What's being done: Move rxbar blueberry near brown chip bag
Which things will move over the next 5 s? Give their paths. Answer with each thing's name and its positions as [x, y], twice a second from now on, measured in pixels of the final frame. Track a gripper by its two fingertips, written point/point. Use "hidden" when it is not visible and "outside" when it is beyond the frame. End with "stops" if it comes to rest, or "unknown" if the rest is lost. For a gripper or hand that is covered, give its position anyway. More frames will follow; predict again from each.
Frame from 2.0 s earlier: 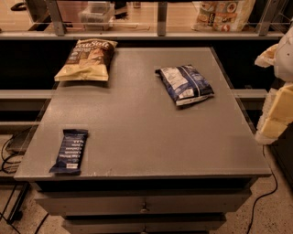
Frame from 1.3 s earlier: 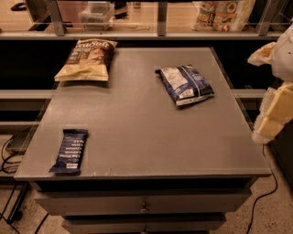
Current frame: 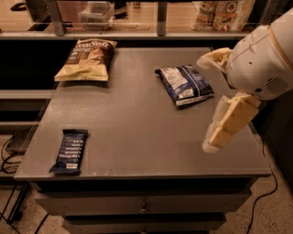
white gripper with yellow fingers: [199, 63]/[207, 149] [176, 72]/[184, 157] [150, 84]/[156, 165] [134, 93]/[139, 174] [129, 96]/[131, 178] [126, 97]/[125, 180] [124, 101]/[119, 181] [119, 104]/[113, 180] [108, 106]/[99, 180] [105, 107]/[95, 180] [99, 109]/[88, 181]

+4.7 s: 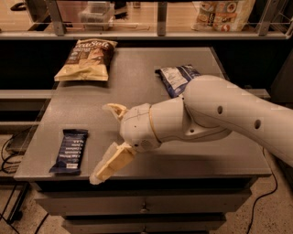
dark blue rxbar blueberry bar: [70, 151] [70, 151] [70, 151] [70, 151] [70, 151] [70, 149] [70, 147] [86, 131] [101, 117] [113, 105] [118, 95]
white gripper with yellow fingers: [104, 107]/[93, 181] [96, 109]/[85, 181] [88, 112]/[77, 181] [82, 116]/[72, 181] [76, 120]/[68, 181] [73, 125]/[65, 170] [70, 130]/[63, 159] [79, 129]/[77, 138] [94, 116]/[92, 121] [107, 102]/[106, 106] [112, 92]/[111, 96]

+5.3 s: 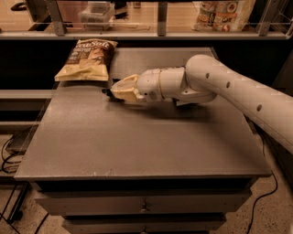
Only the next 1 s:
dark blue rxbar blueberry bar: [118, 90] [115, 84] [110, 78]
white gripper with yellow fingers: [112, 87]/[111, 90] [109, 81]/[108, 85] [103, 76]/[103, 80]

